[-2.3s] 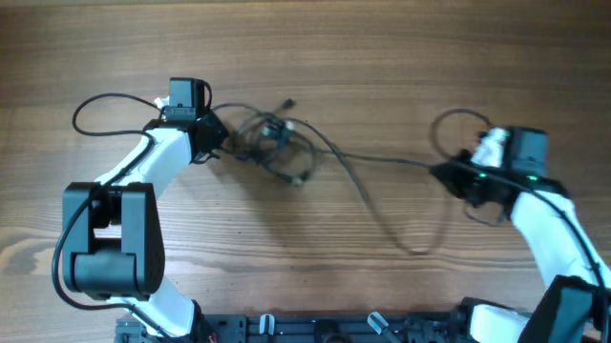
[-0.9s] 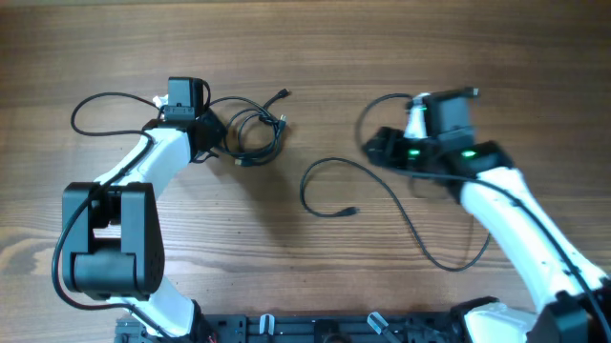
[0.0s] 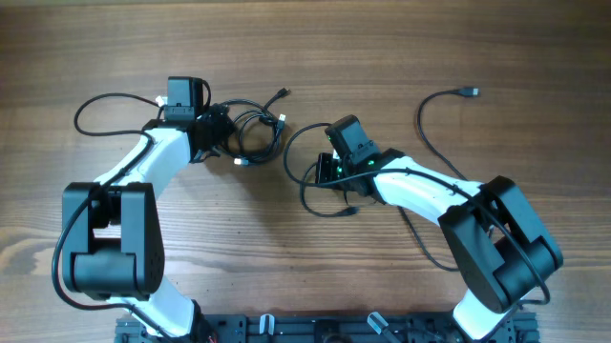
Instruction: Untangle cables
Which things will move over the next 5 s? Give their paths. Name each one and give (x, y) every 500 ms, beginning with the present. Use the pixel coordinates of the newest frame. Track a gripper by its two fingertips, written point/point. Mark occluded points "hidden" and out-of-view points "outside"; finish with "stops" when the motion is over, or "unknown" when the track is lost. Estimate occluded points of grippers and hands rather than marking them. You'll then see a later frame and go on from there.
long black cable: (420, 194) (477, 188) (535, 182) (558, 179) stops
black cable with small plug: (251, 128) (251, 128) (251, 128) (251, 128) (275, 129) (305, 131) (305, 134) (305, 135) (302, 134) (299, 133) (297, 133)
coiled black USB cable: (259, 139) (259, 139) (259, 139) (259, 139) (280, 140) (307, 142) (307, 144) (307, 144) (305, 143) stops
robot's left gripper: (202, 143)/(228, 123) (205, 143)/(233, 121) (205, 143)/(233, 121) (206, 142)/(234, 121) (232, 127)/(232, 127) (278, 129)/(280, 129) (278, 129)/(280, 129) (271, 129)/(274, 128) (239, 133)/(272, 124) (257, 132)/(284, 119) (272, 126)/(281, 121)
robot's right gripper: (321, 173)/(321, 173) (381, 156)/(385, 159) (538, 172)/(541, 176) (549, 153)/(554, 166) (433, 123)/(455, 139) (351, 132)/(383, 142) (321, 141)/(353, 146) (322, 144)/(350, 150) (319, 144)/(348, 151) (307, 148)/(333, 154) (319, 133)/(343, 140)

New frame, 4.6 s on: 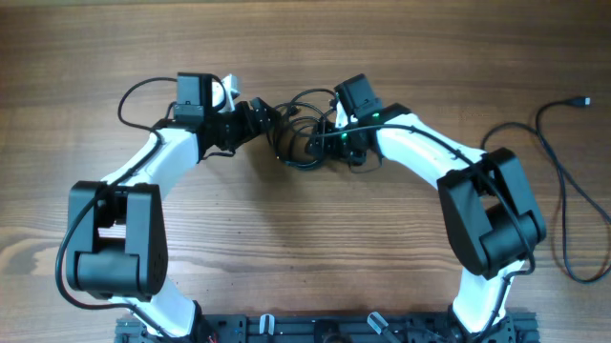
black cable with small plug: (299, 132) (297, 133) (295, 133) (292, 132) (296, 125) (289, 126) (281, 146) (252, 171) (254, 175) (256, 178) (254, 180)
coiled black USB cable: (304, 143) (301, 143) (299, 143) (297, 141) (303, 132) (295, 135) (284, 155) (258, 177) (260, 181) stops
robot's left gripper: (258, 130)/(281, 117) (277, 126)/(282, 124) (274, 129)/(280, 126) (259, 130)/(265, 127) (258, 130)/(266, 127) (258, 130)/(266, 127) (258, 130)/(266, 127) (257, 129)/(264, 126) (256, 131)/(256, 131) (246, 132)/(246, 132) (219, 129)/(223, 126)
robot's right gripper: (307, 149)/(332, 155) (325, 130)/(350, 137) (291, 166)/(306, 168) (298, 168)/(307, 168) (334, 146)/(334, 146) (309, 131)/(309, 131) (277, 170)/(277, 170) (262, 158)/(262, 159) (282, 165)/(282, 166) (306, 196)/(308, 196) (255, 167)/(265, 161)

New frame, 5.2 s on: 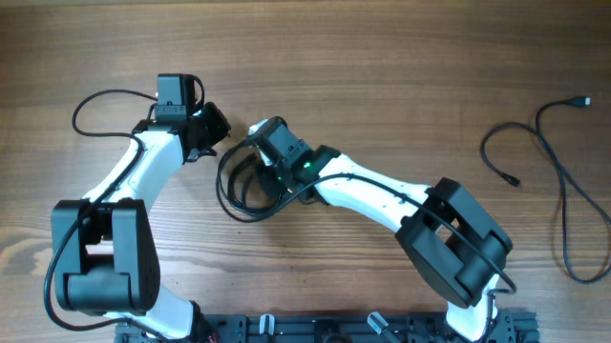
black cable with small plug: (254, 181) (301, 157) (297, 156) (290, 160) (265, 158) (269, 156) (281, 151) (303, 137) (288, 126) (282, 125) (281, 126)
coiled black USB cable: (260, 186) (305, 163) (301, 164) (293, 166) (269, 165) (271, 163) (283, 157) (304, 143) (290, 133) (284, 132) (283, 133)
robot's left gripper: (219, 129)/(223, 126) (218, 130)/(224, 125) (228, 129)/(236, 124) (228, 129)/(236, 123) (228, 130)/(236, 123) (228, 130)/(236, 123) (228, 130)/(236, 123) (237, 134)/(255, 121) (262, 134)/(280, 124) (265, 130)/(272, 127) (234, 129)/(240, 126)
robot's right gripper: (262, 173)/(275, 165) (317, 152)/(332, 153) (317, 159)/(335, 166) (297, 188)/(317, 192) (271, 181)/(290, 186) (276, 169)/(295, 172) (304, 160)/(306, 160) (317, 144)/(318, 144) (306, 131)/(308, 132) (298, 125)/(299, 126) (312, 134)/(313, 134)

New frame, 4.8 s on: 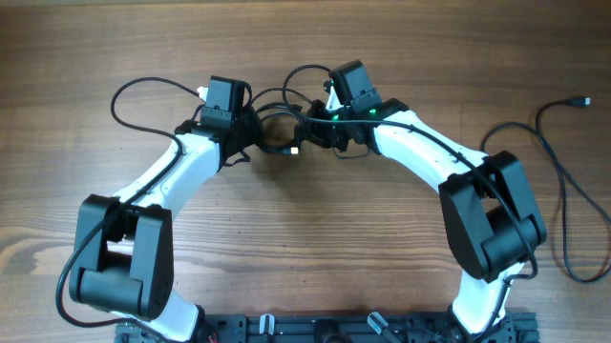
black cable with small plug: (279, 124) (285, 129) (287, 133) (287, 137) (274, 145) (268, 149) (268, 149) (274, 150) (280, 151) (288, 145) (301, 140)
coiled black USB cable: (281, 131) (286, 135) (287, 141) (288, 145) (276, 151) (269, 155) (269, 155) (275, 156) (283, 157) (289, 153) (302, 148)
robot's left gripper: (246, 130)/(252, 127) (229, 130)/(241, 124) (243, 126)/(257, 119) (262, 126)/(276, 120) (250, 127)/(262, 121) (234, 129)/(247, 122) (233, 129)/(252, 119) (249, 132)/(263, 126) (260, 131)/(267, 128) stops
robot's right gripper: (299, 131)/(300, 132) (304, 136)/(307, 136) (309, 146)/(331, 149) (318, 146)/(332, 151) (286, 168)/(299, 171) (297, 158)/(311, 162) (285, 167)/(296, 168) (272, 173)/(283, 171) (281, 171)/(290, 169) (292, 171)/(302, 170) (304, 167)/(304, 167)

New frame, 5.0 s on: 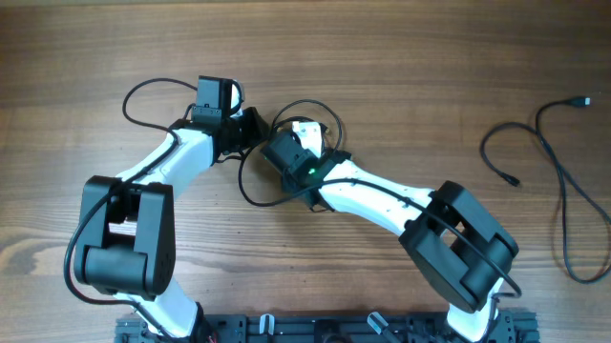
black cable with small plug: (301, 140) (284, 136) (289, 128) (305, 129) (320, 130) (336, 131) (298, 143) (264, 153) (259, 156) (264, 159) (275, 152)
coiled black USB cable: (302, 148) (285, 142) (292, 133) (307, 135) (323, 137) (338, 138) (299, 150) (264, 161) (260, 164) (265, 167) (276, 159)
robot's left gripper: (259, 132)/(268, 127) (258, 133)/(276, 125) (266, 129)/(268, 128) (264, 128)/(264, 128) (258, 132)/(259, 131) (233, 136)/(251, 128) (244, 134)/(268, 119) (246, 134)/(270, 115) (234, 136)/(258, 115) (233, 124)/(253, 122) (269, 128)/(289, 142)
robot's right gripper: (304, 167)/(304, 167) (296, 158)/(296, 158) (278, 135)/(278, 135) (274, 102)/(274, 102) (319, 89)/(319, 89) (350, 101)/(350, 102) (307, 119)/(307, 119) (273, 142)/(273, 142) (269, 149)/(269, 149) (275, 142)/(275, 142) (284, 133)/(284, 133)

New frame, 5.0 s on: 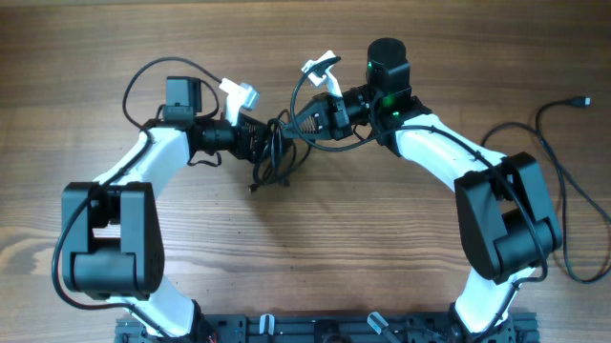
black cable with small plug: (275, 152) (275, 160) (262, 157) (246, 142) (233, 139) (255, 141) (280, 145) (280, 151) (264, 142) (271, 132) (272, 127)
coiled black USB cable: (276, 159) (280, 167) (270, 171) (279, 162) (282, 154) (318, 159) (360, 168) (368, 174) (339, 164) (340, 153) (339, 146)
robot's left gripper: (269, 128)/(289, 142) (274, 126)/(295, 136) (279, 126)/(280, 127) (210, 137)/(211, 137) (184, 148)/(186, 145) (185, 146)/(185, 146) (207, 144)/(207, 144) (186, 161)/(186, 160) (176, 154)/(192, 118) (217, 119)/(238, 103) (262, 119)/(276, 114)
robot's right gripper: (284, 133)/(284, 133) (276, 141)/(276, 141) (268, 150)/(267, 150) (287, 131)/(287, 131) (302, 120)/(302, 120) (347, 130)/(347, 130) (414, 141)/(414, 142) (437, 156)/(437, 156) (398, 151)/(404, 156) (371, 141)/(391, 158) (350, 142)/(371, 158)

